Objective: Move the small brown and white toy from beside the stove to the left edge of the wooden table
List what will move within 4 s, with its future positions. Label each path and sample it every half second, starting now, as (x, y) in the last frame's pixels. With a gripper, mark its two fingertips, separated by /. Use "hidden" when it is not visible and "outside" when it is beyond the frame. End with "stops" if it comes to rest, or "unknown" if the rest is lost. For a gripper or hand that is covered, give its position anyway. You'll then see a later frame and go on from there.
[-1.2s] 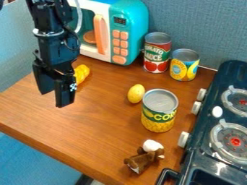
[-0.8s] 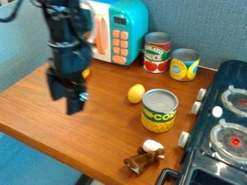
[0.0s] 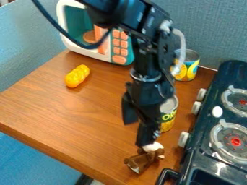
brown and white plush toy: (145, 157) (145, 157) (145, 157) (121, 133) (75, 109) (35, 92) (23, 95) (18, 100) (19, 102)
black robot gripper: (130, 122)/(145, 144) (135, 146)/(149, 168) (136, 154)/(147, 173) (113, 133)/(120, 145) (67, 110)/(75, 120) (26, 93)/(35, 102) (14, 97)/(24, 104) (8, 101)/(21, 110) (3, 104)/(27, 109)

